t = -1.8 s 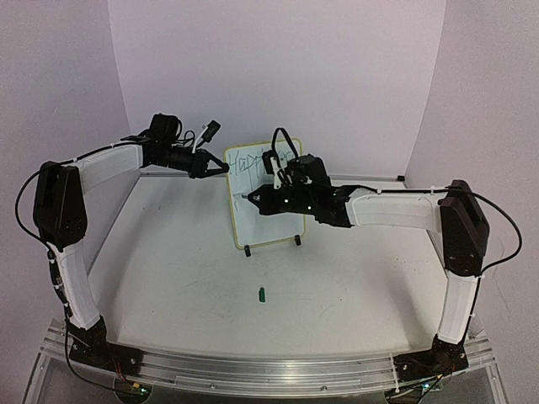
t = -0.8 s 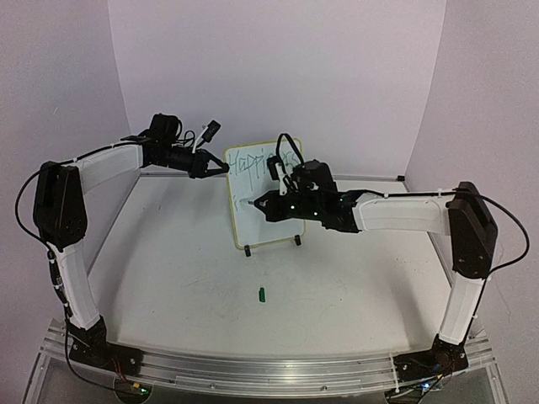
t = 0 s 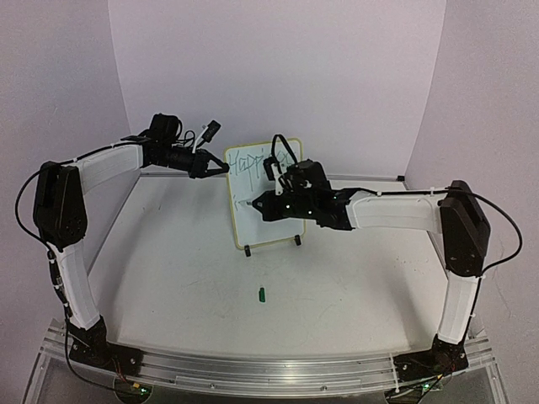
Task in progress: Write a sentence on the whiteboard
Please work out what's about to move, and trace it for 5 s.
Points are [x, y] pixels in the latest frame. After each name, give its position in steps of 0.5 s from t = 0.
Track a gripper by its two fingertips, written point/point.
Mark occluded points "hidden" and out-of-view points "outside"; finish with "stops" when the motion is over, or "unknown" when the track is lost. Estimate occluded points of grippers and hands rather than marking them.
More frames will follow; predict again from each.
whiteboard marker: [254, 204] [255, 207] [256, 210] [255, 206] [258, 202] [262, 206] [265, 208] [274, 206] [283, 203] [280, 199] [275, 196]
right gripper: [253, 201]/[253, 205] [253, 204]/[253, 208] [253, 207]/[253, 211] [253, 202]/[253, 207] [255, 199]/[255, 203] [259, 203]/[259, 207] [261, 206]/[261, 210] [272, 203]/[272, 207] [282, 201]/[282, 205] [279, 197]/[279, 201] [273, 193]/[273, 198]

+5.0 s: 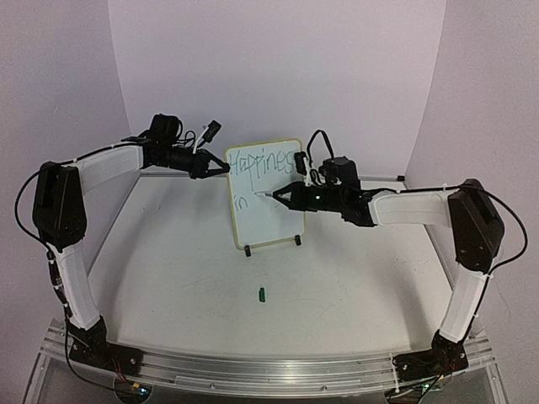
whiteboard marker: [275, 195] [277, 205] [280, 202] [280, 200] [279, 212] [278, 206] [281, 196] [286, 199] [286, 200] [286, 197] [286, 194]
right gripper: [273, 193]/[273, 197] [275, 202]/[275, 206] [278, 199]/[278, 203] [279, 198]/[279, 202] [277, 210]/[277, 214] [277, 204]/[277, 208] [279, 194]/[279, 198] [284, 196]/[284, 200] [285, 198]/[285, 202] [284, 195]/[284, 199] [284, 192]/[284, 196]

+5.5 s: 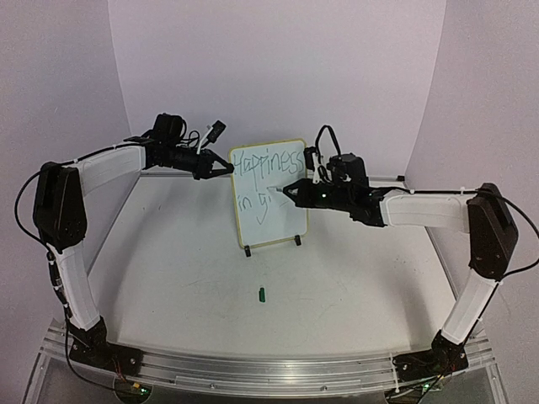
whiteboard marker: [286, 190] [284, 194] [286, 195] [289, 196] [290, 195] [290, 197] [292, 201] [295, 200] [298, 193] [299, 193] [298, 197]
right gripper: [283, 189]/[283, 193] [282, 191]/[282, 195] [284, 193]/[284, 197] [287, 193]/[287, 197] [288, 193]/[288, 197] [288, 195]/[288, 199] [290, 198]/[290, 202] [293, 198]/[293, 202] [297, 190]/[296, 194] [297, 191]/[297, 195] [296, 195]/[296, 199]

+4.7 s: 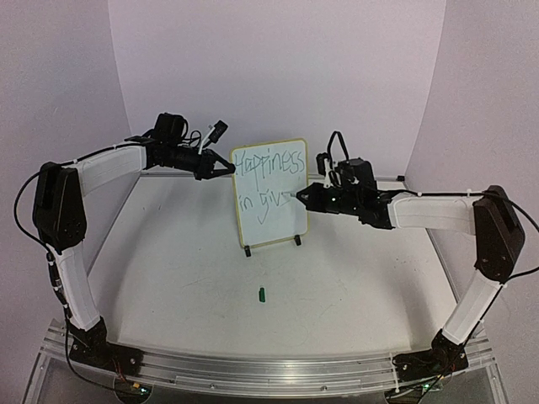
left gripper: [235, 167]/[235, 171] [235, 167]/[235, 171] [235, 167]/[235, 171] [236, 167]/[236, 171] [236, 167]/[236, 171] [235, 179]/[234, 183] stops
right gripper: [296, 194]/[296, 198] [297, 196]/[297, 200] [300, 188]/[299, 192] [297, 185]/[296, 190] [297, 185]/[296, 189] [303, 188]/[302, 193] [306, 187]/[305, 191] [304, 187]/[304, 191] [303, 188]/[303, 192] stops

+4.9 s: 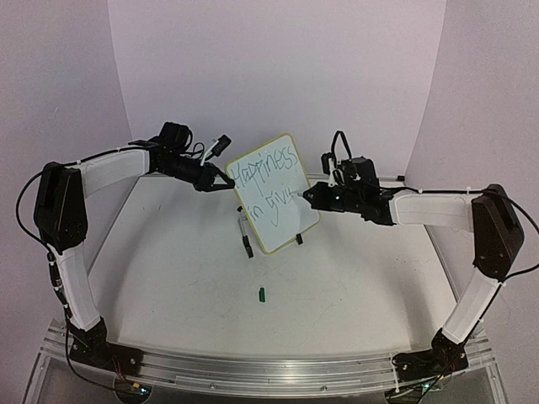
whiteboard marker: [305, 194] [303, 183] [305, 183] [309, 186] [312, 187] [312, 183] [310, 182] [311, 180] [311, 179] [314, 193] [311, 202]
right gripper: [303, 193]/[303, 197] [302, 181]/[301, 185] [304, 181]/[303, 185] [307, 184]/[307, 188] [311, 184]/[310, 188] [310, 180]/[310, 184] [308, 180]/[308, 184] [309, 178]/[308, 183] [310, 177]/[309, 181] [311, 191]/[311, 195] [309, 200]/[309, 204]

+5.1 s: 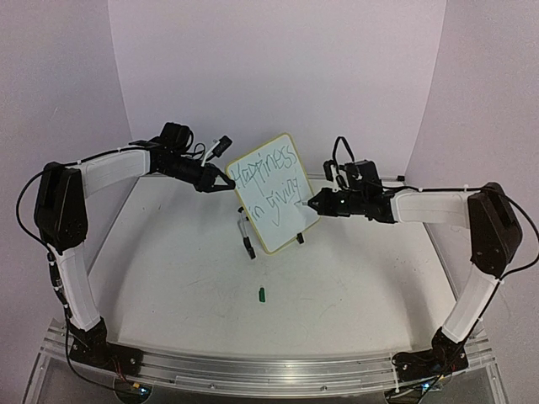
yellow-framed whiteboard: [274, 194] [274, 194] [274, 194] [274, 194] [272, 195] [270, 197] [268, 197] [268, 196] [264, 195] stops
whiteboard marker: [310, 203] [316, 191] [317, 188] [316, 189] [321, 186] [330, 181] [330, 182] [329, 183] stops
left gripper: [234, 183]/[233, 187] [234, 183]/[233, 187] [234, 183]/[233, 187] [234, 183]/[233, 187] [234, 181]/[233, 186] [233, 178]/[233, 183] [232, 175]/[232, 180] [232, 170]/[232, 175] [231, 160]/[231, 166] [227, 169]/[227, 174] [225, 173]/[225, 178]
right gripper: [308, 201]/[308, 205] [315, 189]/[314, 193] [316, 186]/[315, 190] [314, 187]/[314, 191] [320, 183]/[319, 187] [328, 179]/[327, 183] [328, 179]/[327, 184] [327, 181]/[327, 185] stops

